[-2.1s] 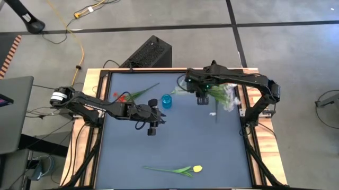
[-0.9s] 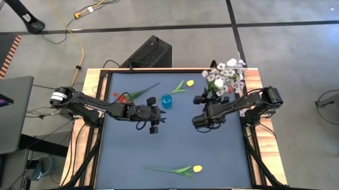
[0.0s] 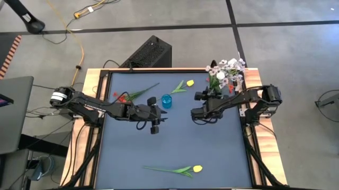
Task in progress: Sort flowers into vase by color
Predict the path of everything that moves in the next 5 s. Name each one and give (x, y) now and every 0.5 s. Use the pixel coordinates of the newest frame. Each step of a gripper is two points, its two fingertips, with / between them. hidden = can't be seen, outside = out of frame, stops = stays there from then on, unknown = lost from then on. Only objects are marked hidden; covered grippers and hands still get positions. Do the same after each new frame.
clear glass vase: (210, 99) (208, 102) (204, 105) (204, 105) (204, 105) (203, 106) (200, 107) (200, 108) (197, 108) (192, 107) (192, 107)
white flower bouquet: (224, 77) (215, 79) (213, 86) (216, 85) (218, 88) (217, 88) (212, 90) (214, 92) (212, 94) (202, 95) (202, 96)
robot's right gripper: (213, 87)/(207, 86) (208, 92)/(202, 92) (205, 94)/(197, 93) (207, 94)/(195, 92) (207, 98)/(195, 96) (207, 98)/(195, 98) (204, 100)/(191, 100) (205, 101)/(192, 102) (203, 105)/(191, 105) (195, 119)/(184, 116) (205, 143)/(197, 132)

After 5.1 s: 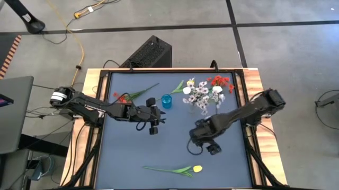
red flower bunch: (219, 92) (219, 92) (219, 92) (219, 92) (217, 73) (214, 55) (205, 28) (180, 28) (168, 32) (162, 37) (155, 47)
robot's left gripper: (165, 114)/(166, 118) (160, 114)/(161, 119) (160, 110)/(161, 114) (162, 110)/(162, 115) (161, 111)/(162, 116) (167, 94)/(168, 99) (167, 68)/(168, 72) (167, 56)/(168, 60) (171, 57)/(172, 61) (172, 57)/(172, 57) (172, 60)/(172, 60)
robot's right gripper: (208, 147)/(202, 134) (225, 139)/(227, 127) (218, 114)/(227, 110) (215, 103)/(225, 100) (215, 100)/(220, 99) (214, 76)/(215, 76) (205, 43)/(205, 42) (179, 45)/(179, 45) (169, 51)/(169, 50) (170, 50)/(170, 49) (172, 58)/(173, 52)

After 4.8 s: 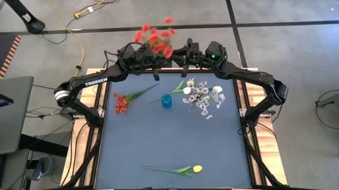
red flower bunch: (156, 42) (153, 55) (145, 69) (139, 81) (141, 86) (142, 87) (143, 85) (145, 83) (153, 87) (162, 93) (165, 95)
robot's left gripper: (172, 58)/(172, 58) (169, 67)/(169, 67) (166, 80)/(166, 80) (156, 88)/(156, 88) (157, 94)/(157, 94) (157, 93)/(157, 93) (159, 96)/(159, 96) (159, 92)/(159, 92) (158, 92)/(159, 94) (152, 87)/(154, 93) (132, 85)/(135, 90)
robot's right gripper: (169, 54)/(169, 51) (182, 66)/(184, 56) (198, 73)/(199, 63) (207, 82)/(208, 72) (205, 83)/(206, 74) stops

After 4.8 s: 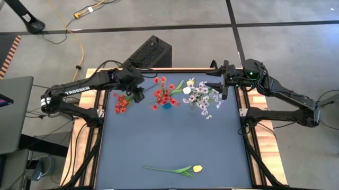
red flower bunch: (130, 99) (130, 99) (129, 99) (128, 99) (127, 100) (134, 89) (138, 90) (141, 96) (144, 101) (147, 106) (150, 110)
robot's left gripper: (141, 83)/(144, 89) (126, 84)/(129, 89) (136, 79)/(139, 83) (140, 89)/(142, 93) (139, 93)/(139, 94) (141, 79)/(141, 79) (132, 62)/(132, 62) (137, 74)/(137, 74) (152, 85)/(152, 85) (153, 90)/(153, 90) (156, 92)/(156, 92)
robot's right gripper: (205, 83)/(206, 74) (205, 84)/(206, 74) (205, 84)/(206, 75) (200, 85)/(201, 76) (205, 82)/(206, 72) (221, 80)/(220, 67) (200, 76)/(201, 61) (169, 86)/(171, 79) (158, 81)/(158, 81) (159, 75)/(158, 75) (158, 77)/(158, 77)

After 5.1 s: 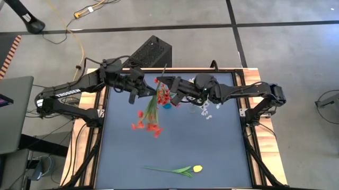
red flower bunch: (151, 111) (152, 105) (158, 70) (157, 52) (154, 55) (152, 58) (145, 51) (137, 44) (136, 46) (139, 54) (143, 62)
robot's left gripper: (157, 92)/(157, 92) (143, 71)/(143, 73) (156, 71)/(156, 82) (167, 64)/(168, 76) (167, 63)/(168, 74) (168, 70)/(168, 73) (160, 64)/(160, 64) (151, 55)/(151, 55) (146, 63)/(146, 63) (156, 81)/(156, 81) (160, 84)/(160, 84)
robot's right gripper: (158, 78)/(158, 78) (165, 74)/(165, 73) (171, 67)/(171, 66) (170, 69)/(170, 68) (167, 73)/(168, 71) (164, 75)/(164, 73) (174, 79)/(174, 69) (207, 71)/(209, 62) (213, 79)/(216, 73) (212, 76)/(216, 69) (212, 75)/(216, 69)

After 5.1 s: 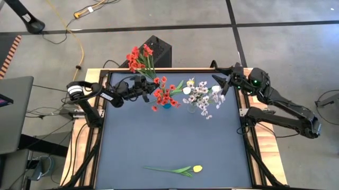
red flower bunch: (165, 95) (163, 96) (167, 94) (167, 95) (165, 103) (164, 102) (163, 95) (164, 95) stops
red flower bunch: (144, 63) (147, 68) (161, 74) (164, 75) (165, 81) (166, 82) (166, 79) stops
yellow tulip: (177, 90) (177, 90) (177, 90) (177, 90) (177, 90) (177, 90) (177, 90) (177, 90) (177, 90) (173, 88) (165, 73)
robot's left gripper: (160, 84)/(160, 84) (162, 87)/(162, 87) (168, 91)/(168, 91) (168, 94)/(168, 94) (167, 93)/(168, 97) (164, 89)/(164, 93) (159, 90)/(158, 94) (154, 96)/(156, 101) (152, 99)/(153, 103) (150, 101)/(150, 101) (137, 86)/(137, 86)

